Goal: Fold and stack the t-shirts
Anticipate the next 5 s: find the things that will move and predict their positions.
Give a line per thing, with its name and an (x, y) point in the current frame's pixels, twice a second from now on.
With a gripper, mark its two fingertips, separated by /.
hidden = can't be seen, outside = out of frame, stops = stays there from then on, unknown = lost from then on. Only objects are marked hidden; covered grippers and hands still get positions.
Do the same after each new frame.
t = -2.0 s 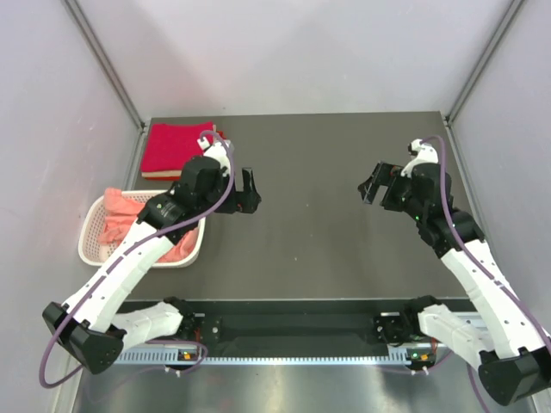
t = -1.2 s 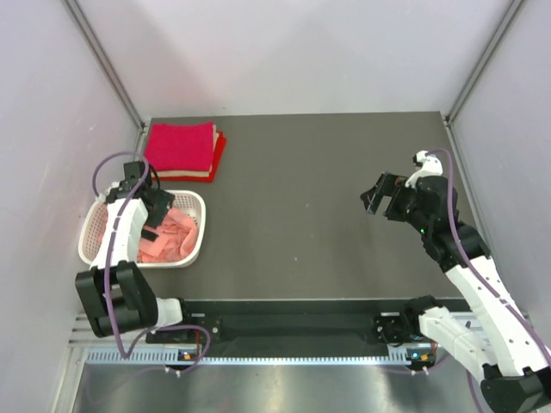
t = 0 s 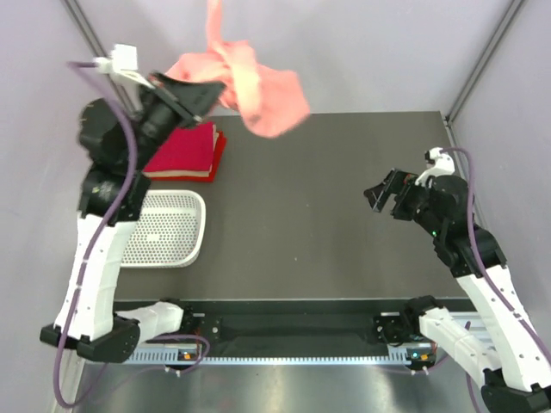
salmon pink t-shirt: (245, 82) (339, 200) (339, 201) (339, 201) (339, 200) (340, 200) (347, 211) stops
robot's left gripper: (225, 84)/(225, 84) (283, 258)/(298, 255) (272, 216)/(288, 212) (269, 222)/(285, 218) (274, 221)/(274, 221) (259, 211)/(259, 211) (255, 206)/(268, 204) (281, 180)/(293, 178) (287, 191)/(298, 189) (272, 190)/(284, 188) (253, 221)/(266, 218)
robot's right gripper: (367, 190)/(395, 196) (379, 201)/(408, 209) (347, 180)/(364, 182) (310, 180)/(321, 180) (323, 176)/(323, 176) (428, 190)/(428, 190) (408, 188)/(422, 193) (381, 168)/(395, 172) (359, 168)/(371, 170) (354, 164)/(361, 165) (363, 156)/(363, 156)

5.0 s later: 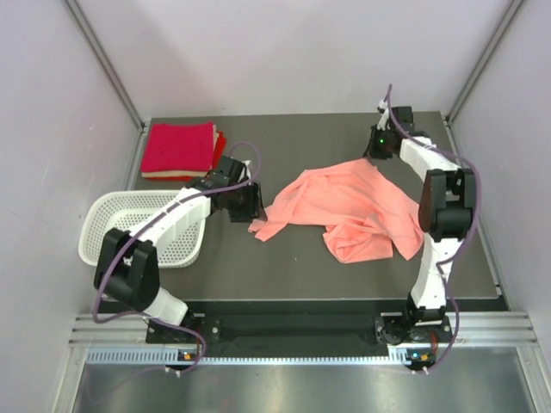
robot's left gripper: (253, 221)/(266, 219) (255, 238)/(267, 235) (254, 237)/(267, 234) (256, 222)/(267, 220) (257, 226)/(268, 224) (263, 227)/(265, 227) (262, 218)/(262, 218) (256, 244)/(256, 244) (253, 254)/(253, 254) stops
robot's right gripper: (363, 156)/(363, 156) (392, 162)/(392, 162) (404, 198)/(404, 198) (402, 195)/(402, 195) (401, 195)/(401, 195) (401, 195)/(401, 195) (387, 176)/(399, 180) (334, 170)/(341, 170) (342, 206)/(345, 206) (345, 210)/(353, 209) (329, 203)/(340, 201)

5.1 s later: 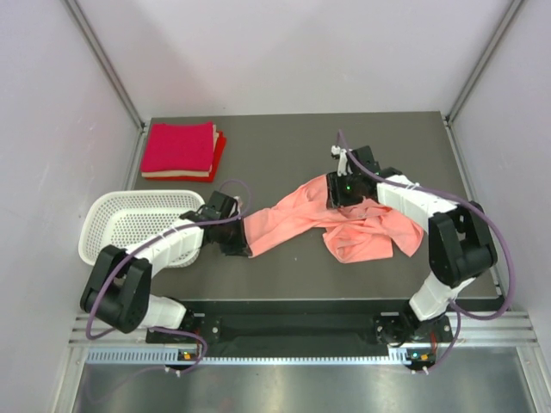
salmon pink t-shirt: (342, 214) (339, 198) (338, 196) (339, 204) (339, 208) (334, 211) (334, 211) (334, 210) (334, 208) (337, 204) (343, 205)
robot's left gripper: (251, 254)/(251, 254) (245, 166)/(245, 166) (219, 113)/(219, 113) (323, 237)/(323, 237) (351, 229)/(356, 230) (278, 199)/(284, 195) (273, 202)/(278, 199) (272, 204)/(277, 201) (266, 205)/(273, 200) (271, 190)/(280, 185) (282, 178)/(290, 171)
robot's right gripper: (328, 206)/(338, 203) (332, 136)/(332, 136) (373, 86)/(373, 86) (419, 172)/(421, 172) (402, 201)/(412, 208) (354, 248)/(362, 252) (348, 274)/(355, 279) (345, 272)/(350, 276) (371, 225)/(371, 225) (421, 197)/(421, 197) (428, 202)/(428, 202)

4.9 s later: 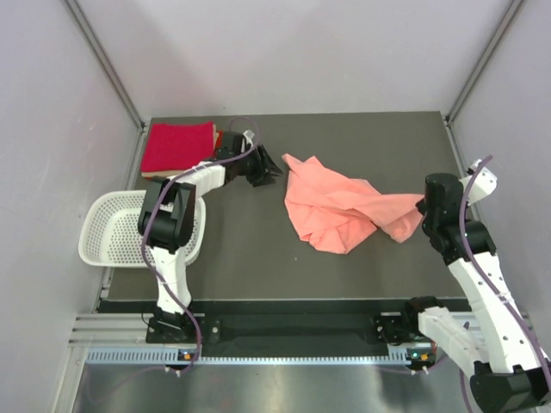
salmon pink t-shirt: (343, 205) (342, 205) (342, 205) (342, 204) (343, 203) (348, 203) (350, 202) (350, 202) (350, 202) (351, 196) (365, 171)
robot's left gripper: (276, 180)/(284, 174) (292, 191)/(301, 185) (284, 186)/(293, 181) (284, 190)/(293, 186) (285, 169)/(285, 169) (318, 190)/(318, 190) (276, 222)/(288, 219) (276, 229)/(286, 226) (280, 229)/(289, 226) (280, 216)/(280, 216) (209, 110)/(209, 110)
robot's right gripper: (434, 199)/(434, 199) (422, 201)/(422, 201) (415, 193)/(415, 193) (414, 192)/(414, 192) (424, 155)/(424, 155) (484, 155)/(484, 155) (455, 198)/(455, 198) (452, 194)/(452, 194) (452, 193)/(452, 193) (452, 187)/(452, 187) (542, 129)/(542, 129)

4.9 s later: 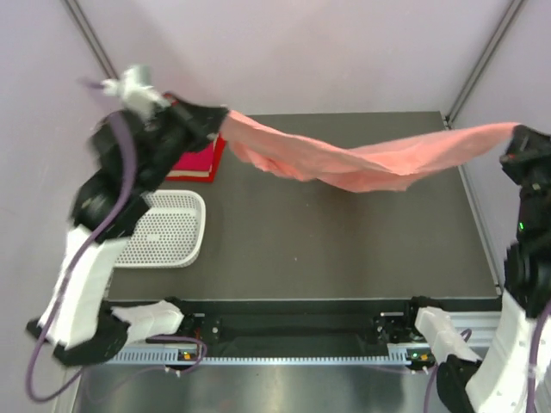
salmon pink t-shirt: (362, 158) (387, 254) (361, 214) (379, 98) (341, 138) (337, 211) (336, 214) (334, 210) stops
robot's left gripper: (229, 109)/(229, 109) (217, 122)/(217, 122) (254, 106)/(254, 106) (237, 44)/(237, 44) (229, 163)/(229, 163) (230, 229)/(230, 229) (227, 247)/(227, 247) (219, 235)/(219, 235) stops
robot's right gripper: (524, 125)/(524, 125) outside (487, 78)/(487, 78) (512, 6)/(512, 6) (469, 156)/(469, 156) (450, 235)/(450, 235) (450, 238)/(450, 238) (442, 216)/(442, 216) (435, 202)/(435, 202) (432, 196)/(432, 196) (430, 191)/(430, 191)

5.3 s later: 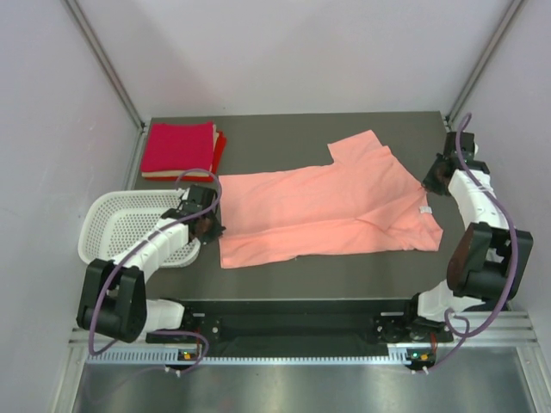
robot's left gripper: (220, 235)/(220, 235) (215, 224)/(226, 218) (235, 247)/(246, 244) (235, 256)/(244, 253) (232, 255)/(240, 253) (229, 255)/(240, 252) (242, 231)/(254, 229) stops
robot's right gripper: (428, 189)/(428, 189) (425, 184)/(435, 190) (439, 231)/(448, 240) (431, 245)/(436, 252) (440, 251)/(440, 251) (443, 246)/(448, 251) (397, 218)/(405, 225) (385, 226)/(392, 235) (384, 228)/(387, 232) (382, 222)/(382, 222) (373, 203)/(373, 203)

